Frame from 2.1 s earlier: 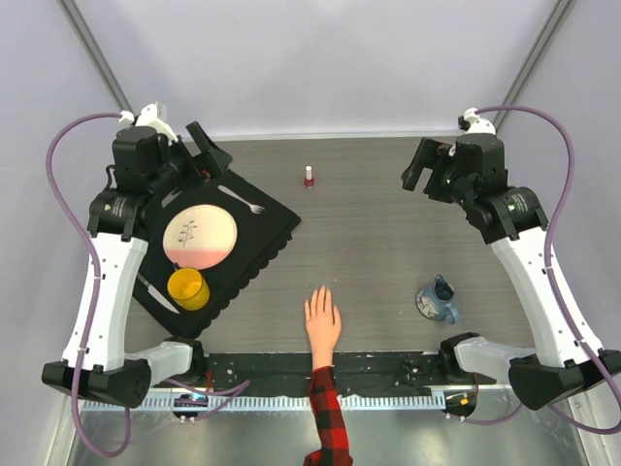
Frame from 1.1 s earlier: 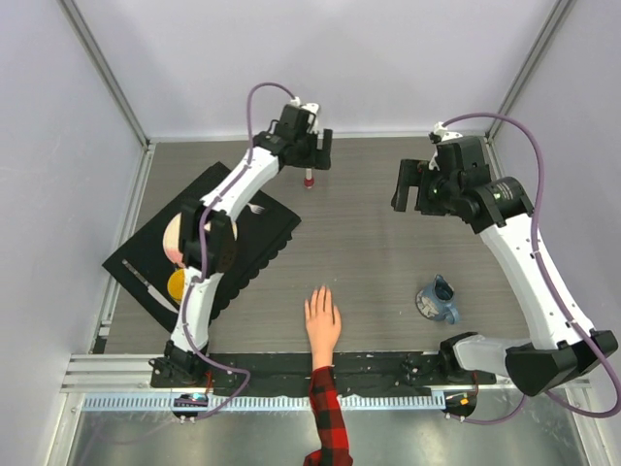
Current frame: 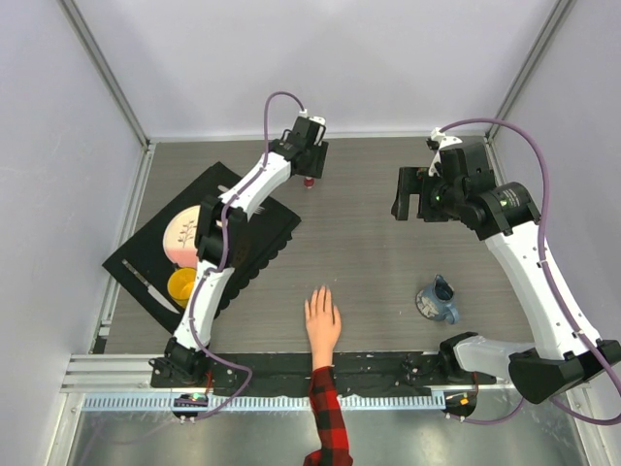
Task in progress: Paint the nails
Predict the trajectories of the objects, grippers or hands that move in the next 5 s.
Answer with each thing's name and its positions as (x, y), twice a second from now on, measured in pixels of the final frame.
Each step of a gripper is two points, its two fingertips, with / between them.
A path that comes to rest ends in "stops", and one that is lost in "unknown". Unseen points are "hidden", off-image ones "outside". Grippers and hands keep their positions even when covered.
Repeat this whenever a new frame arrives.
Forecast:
red nail polish bottle: (309, 183) (309, 183) (308, 183) (309, 188) (317, 193) (321, 206) (324, 205) (321, 210) (316, 216) stops
white nail polish brush cap: (309, 172) hidden hidden (308, 177) (308, 182) (309, 195) (312, 194) (311, 198) stops
robot's left gripper: (300, 170)/(317, 173) (302, 171)/(314, 174) (309, 172)/(312, 172) (309, 171)/(312, 171) (308, 180)/(311, 179) (312, 189)/(315, 188) (315, 191)/(318, 189) (315, 194)/(318, 193) (311, 202)/(314, 201) (312, 203)/(316, 203) (291, 203)/(311, 203)
robot's right gripper: (395, 212)/(432, 211) (392, 212)/(429, 212) (392, 213)/(429, 212) (378, 206)/(412, 205) (340, 212)/(358, 206) (332, 220)/(343, 209) (323, 222)/(331, 211) (316, 220)/(321, 212) (316, 223)/(319, 215) (311, 228)/(313, 223) (307, 222)/(309, 218)

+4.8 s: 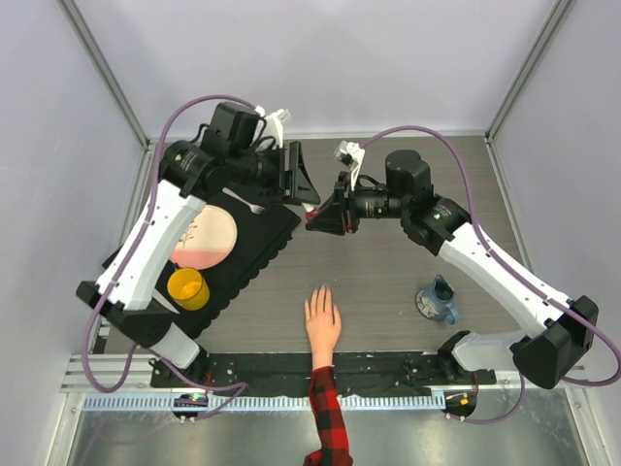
red nail polish bottle: (312, 217) (314, 209) (314, 207) (315, 199) (317, 186) (327, 182) (323, 183) (320, 181) (324, 178) (338, 165) (327, 169)
white nail polish brush cap: (306, 204) (310, 195) (311, 193) (311, 184) (311, 169) (321, 162) (319, 163) (316, 161) hidden (334, 144) hidden
robot's left gripper: (303, 202)/(320, 199) (303, 180)/(314, 185) (321, 175)/(324, 179) (320, 164)/(322, 165) (311, 167)/(322, 167) (286, 166)/(308, 172) (331, 161)/(335, 164) (328, 154)/(330, 154) (322, 159)/(334, 160) (295, 150)/(311, 150) (326, 148)/(330, 148)
robot's right gripper: (308, 224)/(310, 220) (307, 217)/(307, 212) (307, 218)/(307, 214) (302, 200)/(305, 196) (308, 192)/(316, 187) (318, 189)/(322, 184) (314, 193)/(314, 189) (306, 184)/(311, 180) (316, 183)/(325, 179) (333, 171)/(338, 167) (319, 180)/(320, 177)

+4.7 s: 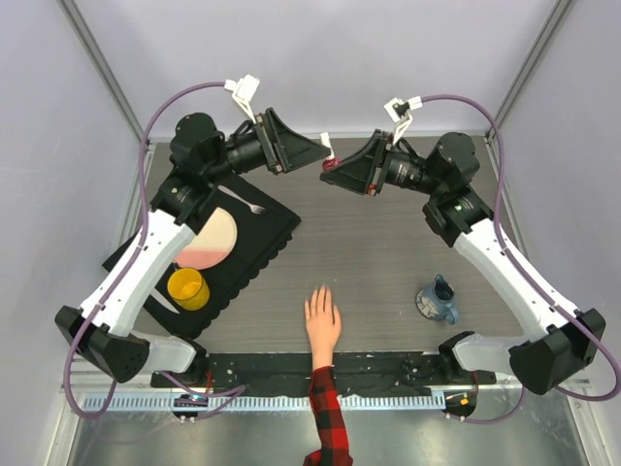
red nail polish bottle: (331, 166) (325, 170) (320, 174) (335, 166) (335, 165) (334, 167) (317, 159) (324, 162) (329, 160) (321, 165) (319, 163)
white nail polish brush cap: (326, 146) hidden hidden (330, 146) (330, 145) (331, 145) (322, 139) (322, 141) (325, 139) (316, 143) (314, 142)
robot's left gripper: (321, 149)/(328, 148) (329, 149)/(329, 149) (322, 152)/(328, 152) (312, 154)/(327, 157) (322, 142)/(327, 142) (330, 140)/(332, 140) (331, 131)/(331, 131) (316, 139)/(326, 141) (304, 138)/(318, 141) (323, 143)/(330, 145) (322, 141)/(324, 141)
robot's right gripper: (322, 175)/(323, 173) (317, 178)/(318, 175) (316, 176)/(325, 172) (335, 166)/(340, 162) (327, 172)/(327, 170) (326, 177)/(326, 174) (306, 168)/(311, 166) (316, 166)/(325, 162) (319, 171)/(322, 166) (315, 178)/(314, 174) (305, 171)/(311, 167)

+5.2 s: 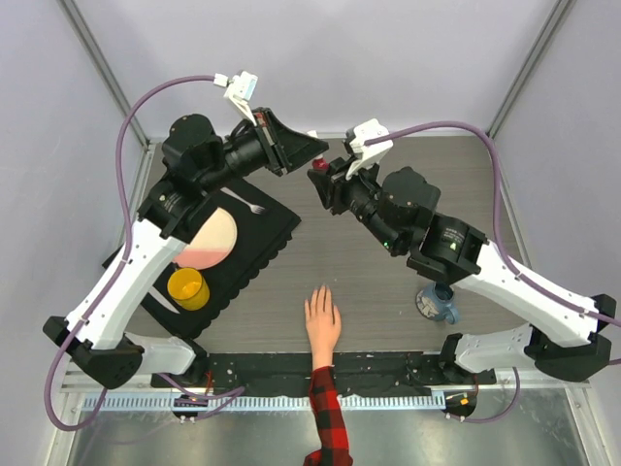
red nail polish bottle: (320, 166) (331, 155) (319, 162) (307, 160) (315, 157) (328, 152) (330, 155) (325, 150) (326, 154) (323, 158) (321, 161)
white nail polish brush cap: (314, 145) (325, 136) (314, 141) (304, 139) (307, 136) (321, 131) (322, 134) (320, 128) (321, 132) (318, 136) (315, 139)
robot's left gripper: (325, 143)/(327, 144) (304, 142)/(321, 145) (316, 136)/(322, 136) (315, 131)/(316, 131) (311, 132)/(321, 132) (307, 134)/(315, 132) (322, 133)/(325, 131) (326, 126)/(327, 125) (325, 132)/(330, 132) (307, 133)/(316, 133) (323, 138)/(325, 137)
robot's right gripper: (313, 170)/(322, 166) (322, 164)/(328, 159) (311, 173)/(312, 169) (298, 170)/(303, 166) (308, 164)/(317, 158) (324, 162)/(327, 158) (324, 165)/(323, 163) (309, 159)/(313, 157) (318, 160)/(326, 156) (328, 160)/(332, 156) (314, 170)/(317, 166)

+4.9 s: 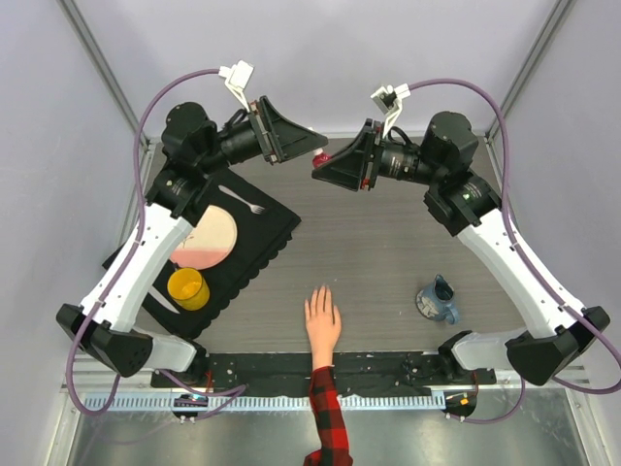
red nail polish bottle: (321, 161) (322, 159) (325, 159) (324, 164) (318, 172) (319, 170) (319, 168) (316, 167) (311, 163) (306, 157) (299, 151)
white nail polish brush cap: (314, 140) (317, 138) (319, 138) (317, 144) (310, 152) (309, 151) (308, 149) (305, 148) (300, 143) (297, 136) (295, 129)
robot's left gripper: (322, 138)/(326, 138) (325, 135)/(328, 135) (321, 137)/(334, 139) (300, 134)/(313, 134) (311, 144)/(317, 143) (308, 141)/(311, 140) (305, 139)/(308, 138) (301, 140)/(305, 137) (287, 134)/(294, 128) (295, 118)/(294, 117) (302, 116)/(302, 116)
robot's right gripper: (315, 171)/(317, 167) (308, 167)/(315, 163) (317, 167)/(324, 162) (318, 171)/(323, 167) (311, 183)/(314, 178) (312, 179)/(316, 174) (313, 175)/(317, 170) (310, 175)/(314, 170) (303, 172)/(305, 168) (298, 168)/(298, 164) (296, 160)/(297, 157)

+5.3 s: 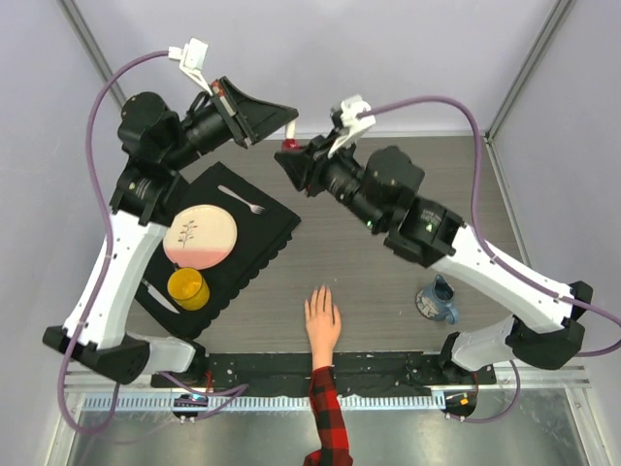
red nail polish bottle: (290, 148) (305, 145) (318, 149) (318, 156) (316, 159) (313, 163) stops
white nail polish brush cap: (290, 125) (298, 124) (310, 127) (309, 135) (307, 139) (303, 143) (300, 138) stops
robot's left gripper: (297, 111)/(297, 111) (288, 125)/(301, 125) (290, 120)/(297, 118) (296, 130)/(300, 127) (300, 137)/(307, 134) (305, 137)/(307, 137) (303, 133)/(305, 132) stops
robot's right gripper: (280, 154)/(288, 150) (296, 153)/(303, 148) (308, 160)/(310, 156) (312, 167)/(312, 163) (309, 172)/(310, 168) (308, 175)/(308, 171) stops

